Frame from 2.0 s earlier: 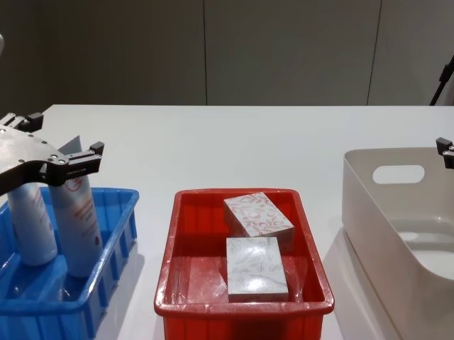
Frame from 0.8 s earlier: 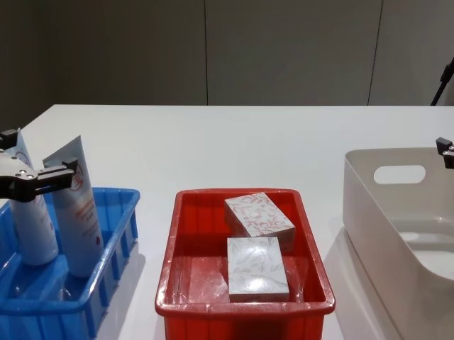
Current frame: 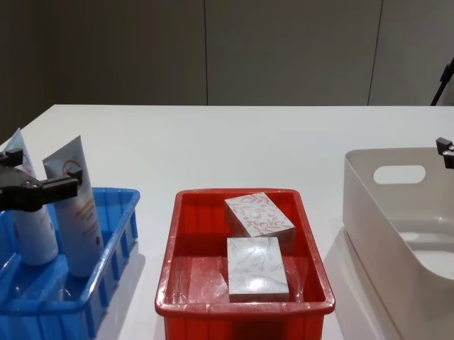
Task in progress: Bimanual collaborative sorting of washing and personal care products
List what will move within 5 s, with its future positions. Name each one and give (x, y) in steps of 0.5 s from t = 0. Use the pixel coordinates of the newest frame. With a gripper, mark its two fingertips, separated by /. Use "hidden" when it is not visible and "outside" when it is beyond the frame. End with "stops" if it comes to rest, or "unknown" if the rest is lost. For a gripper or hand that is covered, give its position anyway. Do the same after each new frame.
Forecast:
white and light blue facial cleanser tube: (75, 207) (75, 207) (75, 207) (76, 207) (77, 206) (77, 206) (77, 206) (76, 207) (75, 208) (67, 195) (49, 168)
left gripper: (18, 156)/(78, 176) (23, 166)/(82, 186) (33, 168)/(93, 185) (43, 169)/(101, 184) (53, 171)/(103, 188) (55, 171)/(99, 186) (61, 175)/(91, 184) (67, 177)/(90, 185) (74, 179)/(90, 185) (67, 166)/(80, 171) (48, 141)/(62, 145)

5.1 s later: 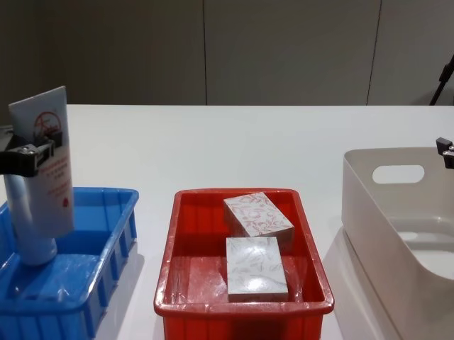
white and light blue facial cleanser tube: (45, 162) (10, 152) (11, 141) (33, 133) (66, 130) (110, 136) (147, 143) (172, 146) (192, 145) (203, 145) (203, 146)
left gripper: (44, 135)/(57, 140) (7, 125)/(20, 129) (7, 114)/(18, 118) (31, 107)/(42, 110) (67, 104)/(77, 107) (114, 109)/(123, 114) (153, 116)/(162, 121) (178, 117)/(187, 123) (198, 117)/(207, 123) (209, 117)/(218, 123) (209, 118)/(218, 124)

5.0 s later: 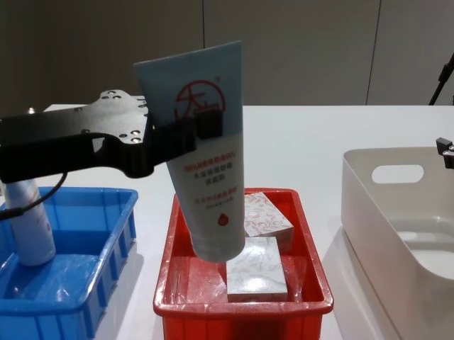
right gripper: (441, 145)/(453, 118) (431, 148)/(453, 118) (421, 152)/(453, 118) (405, 158)/(443, 120) (379, 168)/(416, 124) (354, 178)/(388, 128) (327, 189)/(359, 134) (299, 197)/(329, 142) (278, 207)/(308, 151) (253, 215)/(284, 158) (231, 221)/(262, 162)

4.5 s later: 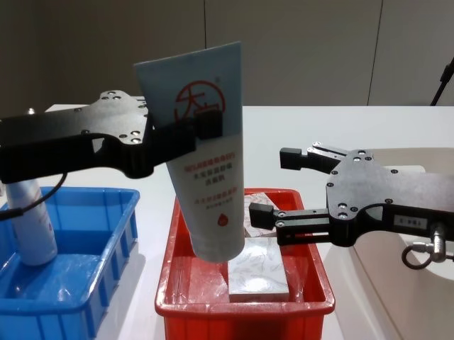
left gripper: (209, 118)/(218, 124) (209, 118)/(218, 124) (209, 118)/(218, 124) (209, 118)/(218, 124) (209, 118)/(218, 124) (209, 118)/(218, 124) (209, 118)/(218, 124) (209, 118)/(218, 124) (209, 118)/(218, 124) (203, 109)/(225, 131) (196, 100)/(232, 138)
right gripper: (253, 215)/(284, 158) (231, 221)/(262, 162) (208, 227)/(239, 166) (185, 233)/(217, 171) (179, 232)/(210, 171) (173, 230)/(202, 172) (175, 222)/(194, 181) (177, 219)/(192, 186) stops

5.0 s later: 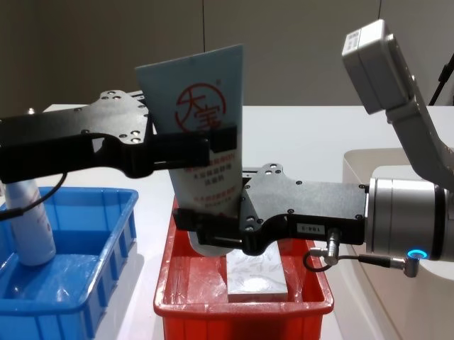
white and light blue facial cleanser tube: (201, 146) (226, 138) (250, 130) (280, 121) (328, 107) (377, 93) (420, 87) (444, 93) (447, 100) (445, 107) (444, 113)
right gripper: (177, 219)/(192, 186) (199, 210)/(215, 177) (221, 200)/(237, 169) (248, 189)/(265, 160) (293, 170)/(312, 143) (339, 150)/(359, 127) (380, 140)/(402, 119) (407, 141)/(430, 122) (413, 145)/(437, 127) (416, 150)/(439, 133) (416, 155)/(439, 139)

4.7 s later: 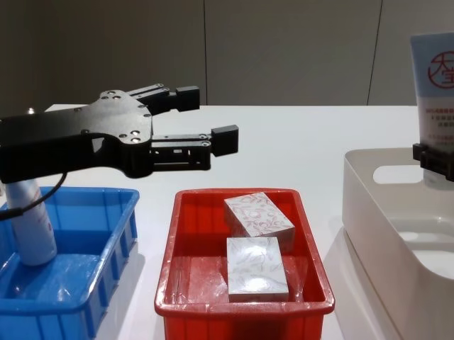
white and light blue facial cleanser tube: (445, 109) (443, 115) (441, 122) (439, 128) (440, 129) (441, 130) (439, 161) (437, 197) (437, 200) (440, 202) (442, 202)
right gripper: (416, 152)/(440, 135) (415, 157)/(439, 141) (414, 162)/(437, 147) (412, 168)/(436, 152) (413, 168)/(438, 153) (414, 169)/(438, 153) (411, 169)/(443, 151) (406, 170)/(451, 146) (406, 171)/(453, 146) (415, 170)/(453, 145) (436, 176)/(453, 150)

